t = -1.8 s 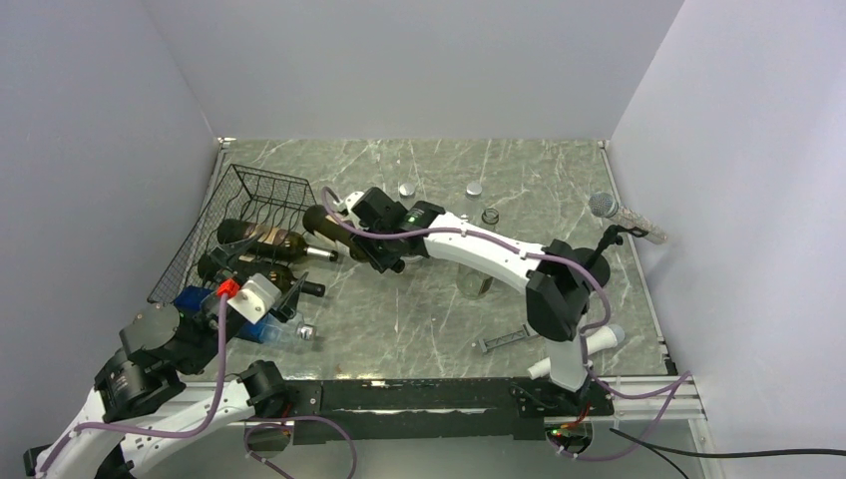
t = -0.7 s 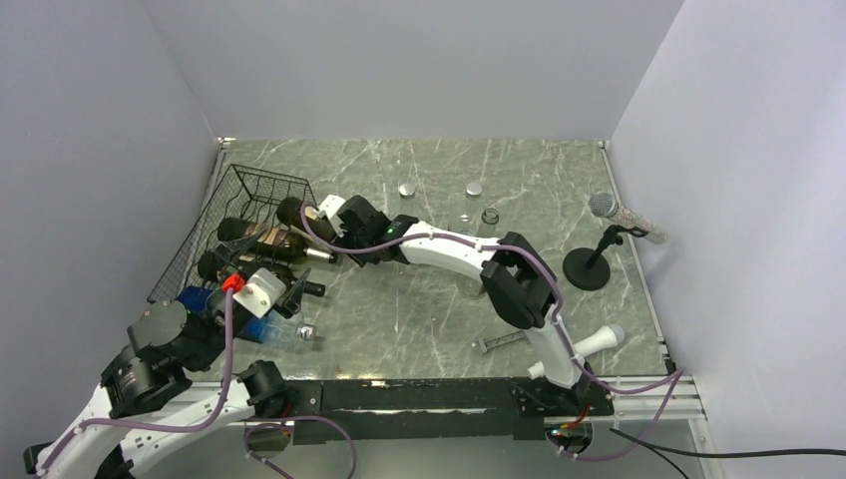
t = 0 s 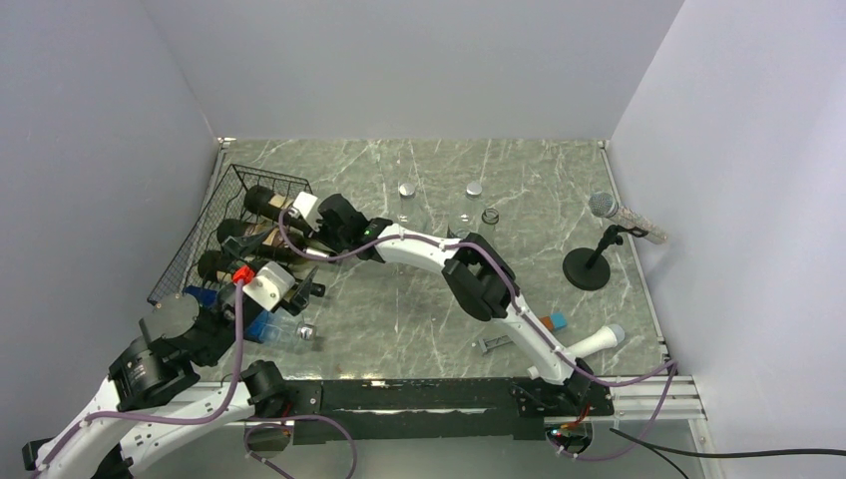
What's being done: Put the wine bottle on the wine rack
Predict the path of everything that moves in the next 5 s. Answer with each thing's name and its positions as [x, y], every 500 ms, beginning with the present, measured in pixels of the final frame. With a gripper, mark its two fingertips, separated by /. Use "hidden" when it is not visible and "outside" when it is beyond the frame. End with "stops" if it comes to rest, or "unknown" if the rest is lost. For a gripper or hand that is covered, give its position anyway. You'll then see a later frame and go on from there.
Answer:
tall clear glass bottle: [478, 261] [478, 261] [478, 261] [478, 261] [478, 261] [478, 261] [478, 261] [478, 261] [478, 261] [476, 263] [462, 271]
robot's left gripper: [275, 229]/[317, 264] [276, 229]/[318, 264] [279, 229]/[320, 264] [281, 229]/[322, 265] [280, 223]/[319, 271] [307, 232]/[340, 279] [370, 255]/[402, 278] [358, 239]/[393, 257] [348, 237]/[385, 254] [347, 240]/[385, 255] [365, 246]/[398, 268]
robot's right gripper: [327, 239]/[332, 230] [321, 236]/[326, 227] [305, 225]/[319, 205] [309, 211]/[328, 188] [321, 181]/[346, 157] [388, 129]/[425, 111] [447, 173]/[486, 154] [474, 203]/[509, 188] [473, 221]/[498, 213] [477, 225]/[490, 220] [462, 238]/[474, 232]

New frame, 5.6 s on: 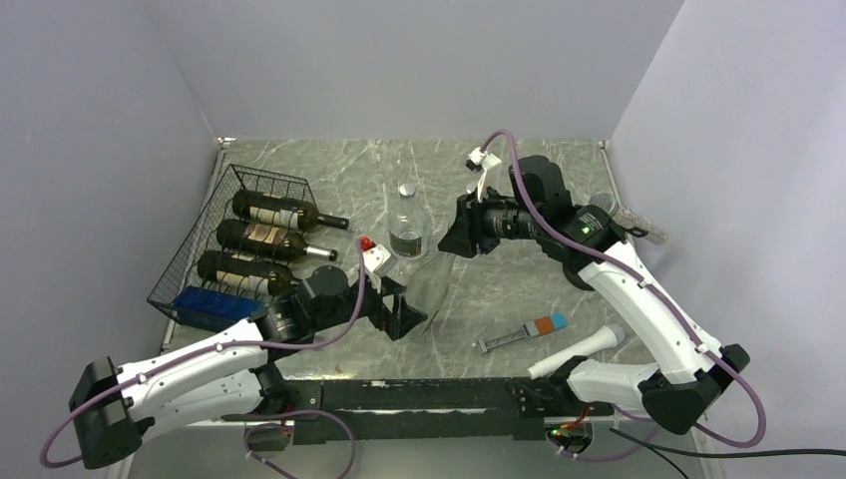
tall clear glass bottle: [432, 282] [426, 295] [422, 290] [413, 275] [405, 277] [402, 288] [399, 294] [395, 292] [391, 290] [386, 287] [378, 284]
robot's left gripper: [402, 288]/[425, 315] [412, 296]/[430, 325] [423, 315]/[433, 346] [409, 300]/[425, 330] [374, 264]/[398, 295] [353, 259]/[365, 298] [348, 262]/[348, 300] [342, 250]/[342, 285] [337, 247]/[339, 282] [330, 251]/[334, 287] [326, 250]/[331, 286]
robot's right gripper: [440, 244]/[449, 238] [434, 245]/[442, 238] [427, 239]/[433, 231] [424, 235]/[431, 224] [430, 222]/[455, 197] [442, 231]/[467, 198] [417, 293]/[431, 252] [405, 322]/[414, 282] [403, 329]/[410, 295] [401, 319]/[407, 299] [400, 313]/[407, 295]

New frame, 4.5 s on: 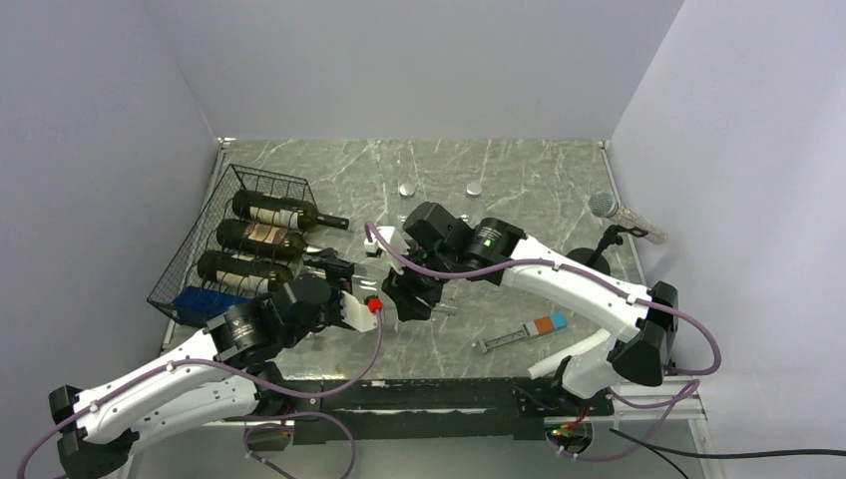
tall clear glass bottle: [386, 287] [378, 284] [368, 282] [347, 283] [361, 269] [331, 238] [279, 199] [272, 191] stops
robot's left gripper: [330, 251]/[334, 287] [325, 250]/[331, 286] [315, 244]/[325, 283] [309, 250]/[319, 292] [313, 255]/[325, 300] [254, 237]/[296, 278] [243, 218]/[292, 258] [254, 218]/[301, 257] [266, 221]/[309, 261] [269, 224]/[311, 264] [271, 225]/[312, 267]
robot's right gripper: [401, 320]/[407, 298] [400, 313]/[406, 294] [396, 305]/[404, 286] [391, 304]/[398, 283] [406, 292]/[415, 274] [375, 276]/[385, 259] [316, 230]/[325, 214] [306, 223]/[313, 207] [307, 211]/[312, 194] [308, 208]/[313, 192] [292, 201]/[303, 170]

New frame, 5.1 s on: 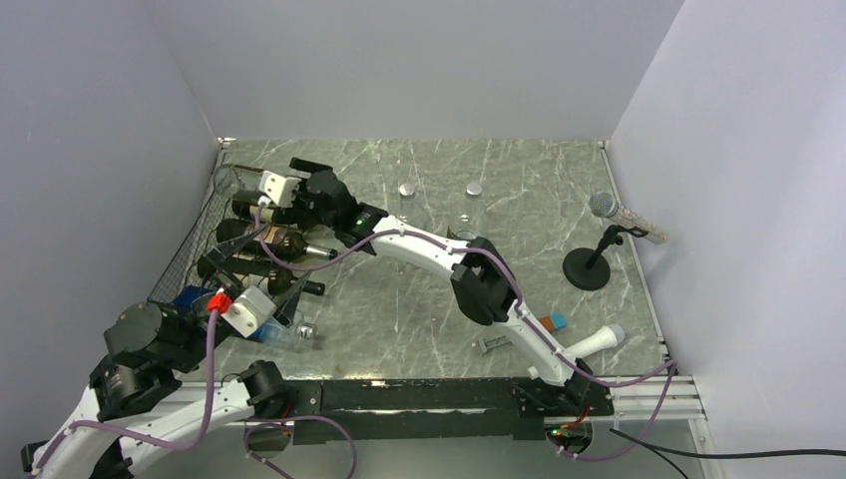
clear bottle with dark label and silver cap: [408, 226] [408, 226] [408, 226] [408, 226] [408, 226] [408, 226] [408, 226] [408, 226] [406, 229] [395, 253] [379, 263]
robot's left gripper: [271, 225]/[311, 267] [267, 228]/[307, 275] [291, 226]/[330, 269] [328, 238]/[364, 268] [323, 242]/[361, 264] [325, 244]/[363, 265] [320, 242]/[359, 262] [316, 244]/[356, 262] [303, 244]/[344, 259] stops
robot's right gripper: [290, 200]/[302, 166] [290, 179]/[308, 140] [361, 163]/[390, 131] [404, 190]/[434, 167] [400, 193]/[428, 173] [394, 198]/[419, 178] [393, 207]/[412, 192] [402, 210]/[414, 199] [401, 210]/[411, 201] [398, 224]/[408, 219] [389, 238]/[399, 234]

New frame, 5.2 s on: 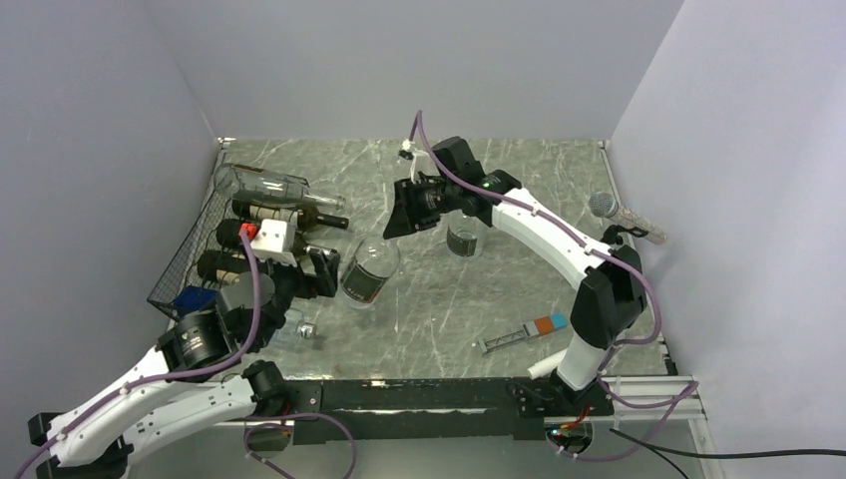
clear bottle with dark label and silver cap: [373, 266] [337, 238] [310, 229] [282, 219] [269, 220] [257, 214] [248, 207] [246, 209] [250, 216] stops
robot's left gripper: [294, 248]/[337, 254] [256, 230]/[302, 234] [254, 228]/[300, 233] [249, 230]/[295, 235] [234, 229]/[279, 232] [232, 235]/[276, 235] [219, 236]/[263, 235] [215, 239]/[259, 237] stops
robot's right gripper: [385, 234]/[393, 232] [364, 205]/[371, 205] [335, 201]/[343, 202] [306, 190]/[314, 192] [296, 192]/[305, 196] [291, 180]/[299, 186] [280, 190]/[288, 197] [274, 198]/[282, 205] [281, 210]/[287, 218] [276, 233]/[283, 242] [276, 233]/[287, 249]

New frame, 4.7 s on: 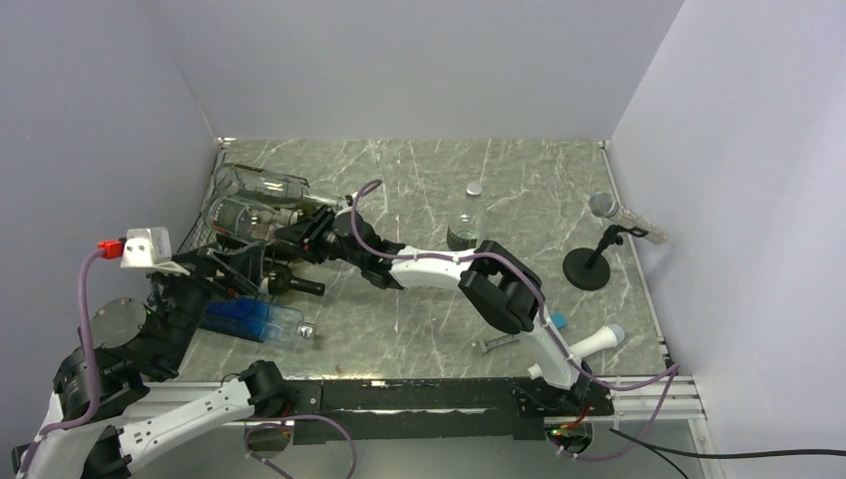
clear bottle with dark label and silver cap: [465, 226] [465, 226] [465, 226] [465, 226] [465, 226] [465, 226] [465, 226] [465, 226] [465, 226] [460, 229] [428, 240]
robot's left gripper: [217, 243]/[261, 242] [216, 242]/[260, 240] [219, 235]/[264, 237] [256, 234]/[301, 244] [283, 247]/[325, 260] [280, 246]/[322, 255] [266, 248]/[307, 255] [259, 249]/[301, 254] [260, 249]/[302, 255] [260, 249]/[302, 255] [266, 246]/[309, 251]
robot's right gripper: [277, 234]/[283, 243] [274, 231]/[292, 253] [287, 240]/[311, 251] [336, 199]/[368, 195] [442, 140]/[484, 132] [442, 192]/[478, 175] [451, 201]/[484, 187] [455, 207]/[483, 195] [461, 210]/[478, 202] [463, 210]/[475, 205] [441, 219]/[451, 220]

